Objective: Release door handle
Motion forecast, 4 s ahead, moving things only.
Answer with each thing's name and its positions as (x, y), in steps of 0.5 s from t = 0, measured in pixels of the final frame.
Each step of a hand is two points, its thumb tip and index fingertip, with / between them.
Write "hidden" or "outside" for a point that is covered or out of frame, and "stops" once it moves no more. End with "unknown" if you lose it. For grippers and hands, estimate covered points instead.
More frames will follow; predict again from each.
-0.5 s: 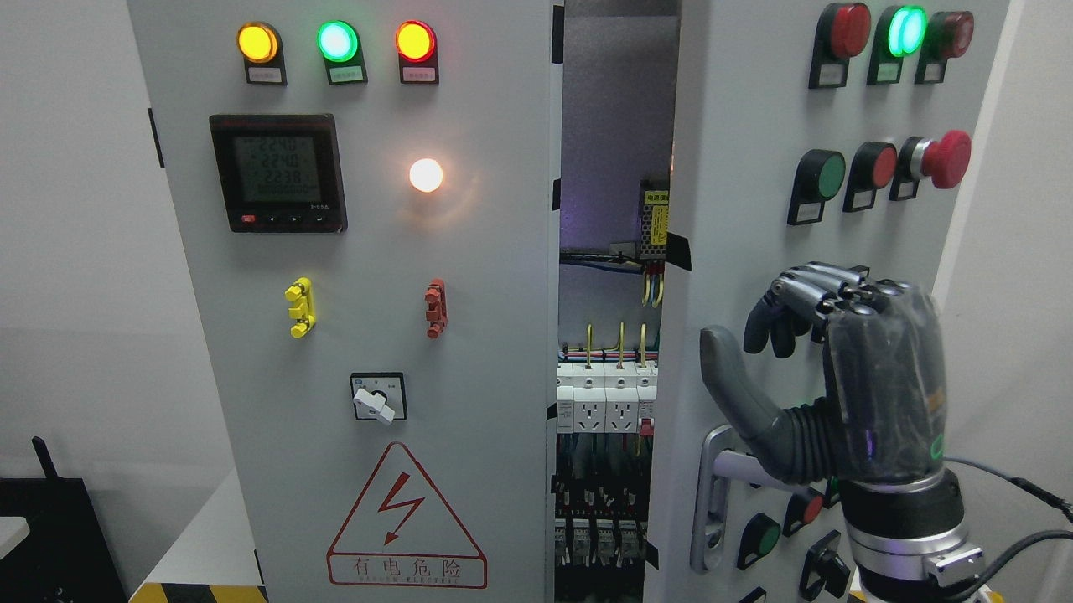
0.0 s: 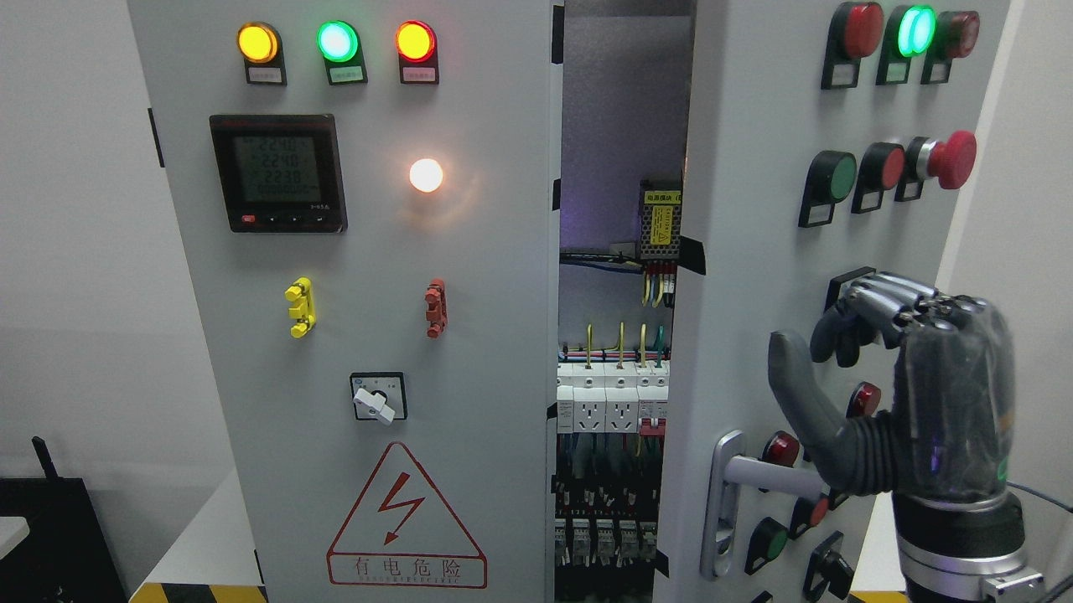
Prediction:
five-fingered robot hand: (783, 338)/(818, 355) (924, 369)/(945, 387) (1064, 400)/(1071, 419) outside outside outside outside outside outside

